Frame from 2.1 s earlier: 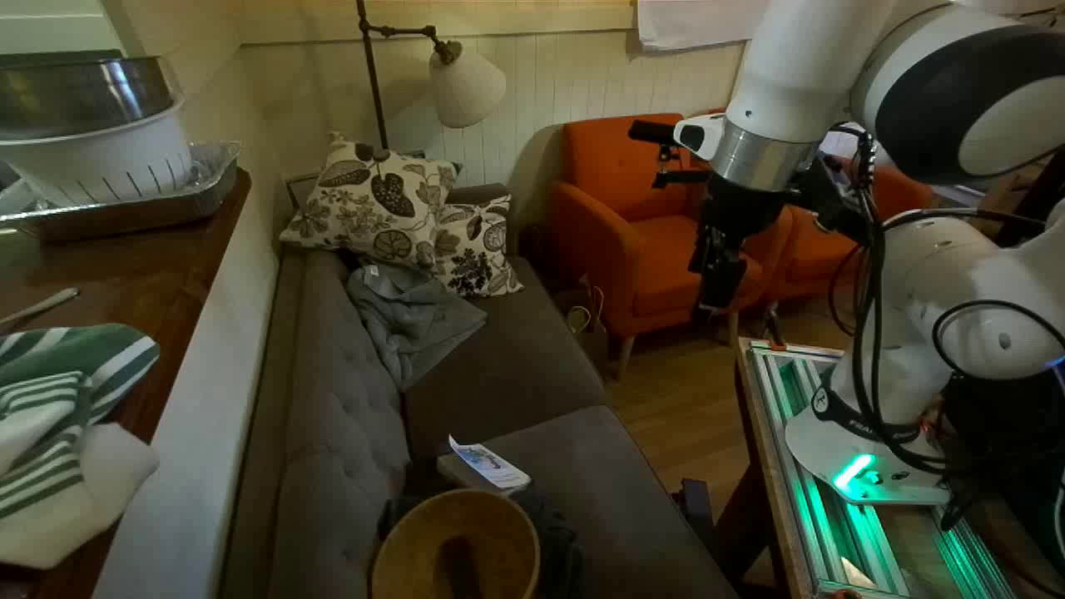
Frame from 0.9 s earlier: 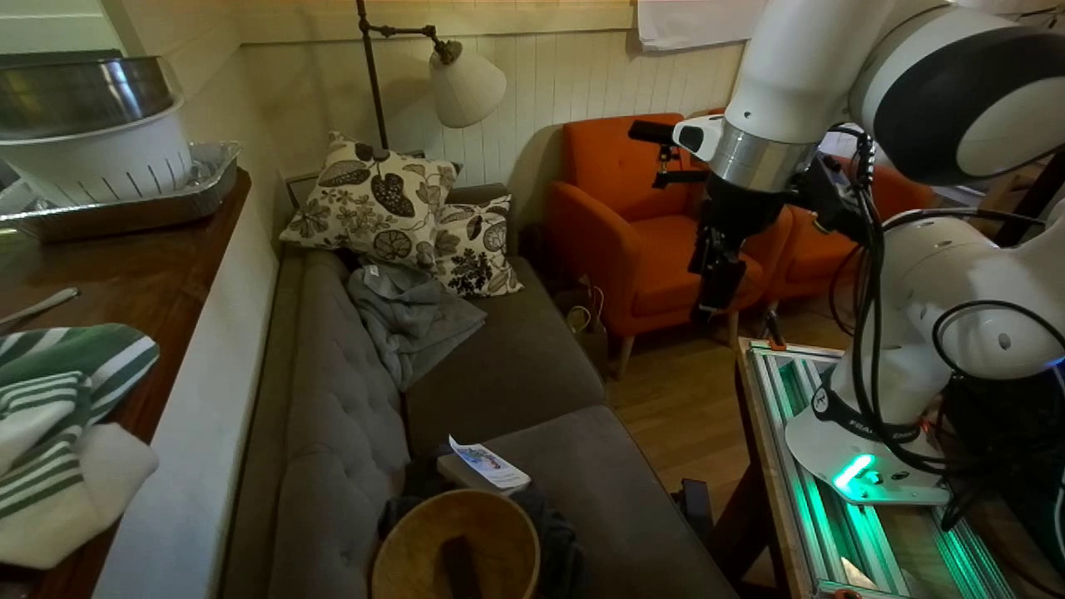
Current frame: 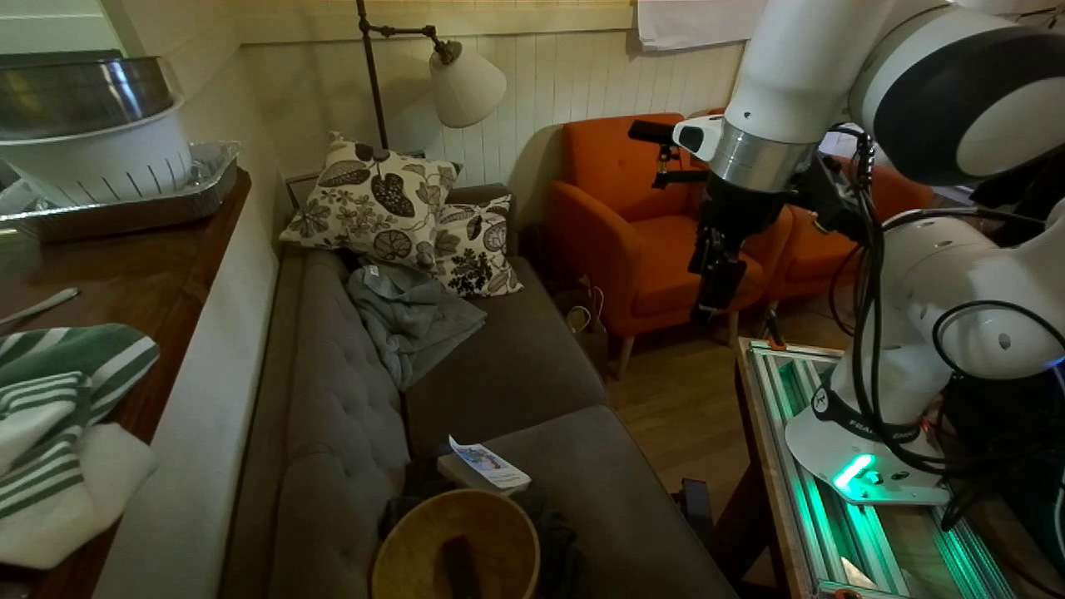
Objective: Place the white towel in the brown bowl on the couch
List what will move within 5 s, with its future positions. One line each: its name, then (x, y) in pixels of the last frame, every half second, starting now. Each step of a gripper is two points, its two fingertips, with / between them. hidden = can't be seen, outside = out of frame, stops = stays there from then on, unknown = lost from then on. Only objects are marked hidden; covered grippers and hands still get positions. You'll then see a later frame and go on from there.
gripper: (694, 271)/(695, 314) (694, 271)/(695, 314) (694, 271)/(695, 314) (693, 269)/(694, 312) (715, 185)/(708, 204) (758, 43)/(762, 35) (762, 21)/(769, 8) (761, 21)/(769, 8) outside outside outside

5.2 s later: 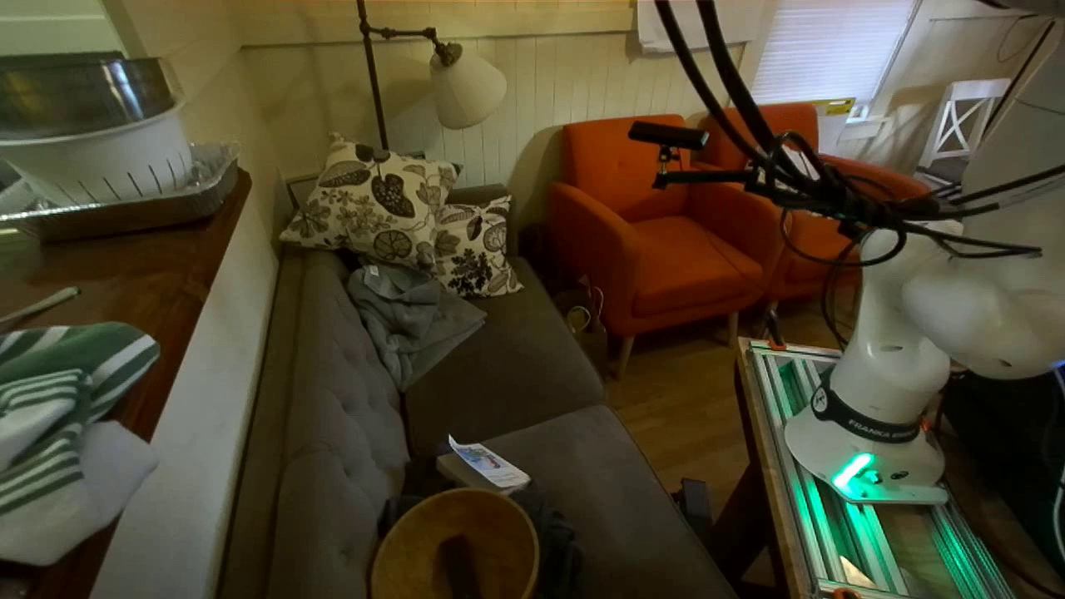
white towel with green stripes: (57, 436) (57, 436) (57, 436) (57, 436) (56, 438) (53, 443) (51, 448) (45, 447) (47, 423) (60, 367) (168, 320)
gripper: outside outside (233, 151)/(105, 124) (180, 338)/(47, 379) (149, 346)/(16, 393) (111, 340)/outside (96, 396)/outside (43, 406)/outside (8, 407)/outside outside (108, 102)/(93, 101)

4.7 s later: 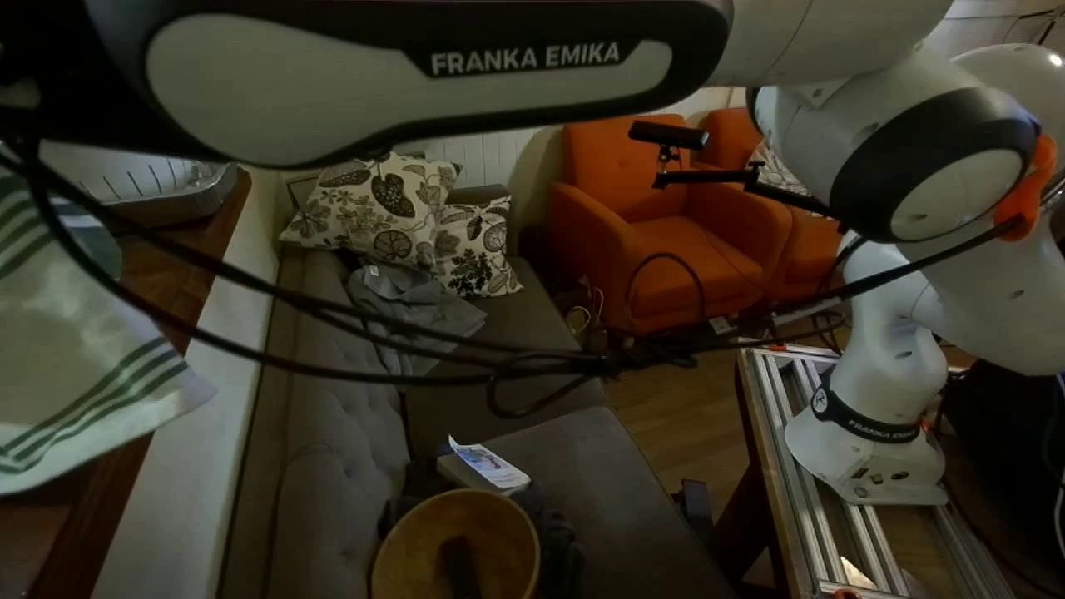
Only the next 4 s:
white towel with green stripes: (67, 341) (256, 301) (384, 403) (444, 507) (460, 532) (454, 545) (449, 544) (449, 551) (448, 559)
gripper: outside (227, 126)/(215, 126) (346, 300)/(337, 304) (479, 439)/(473, 444) (499, 469)/(493, 472) (403, 506)/(395, 508) (394, 490)/(387, 492) (406, 509)/(390, 517) (441, 412)/(399, 442)

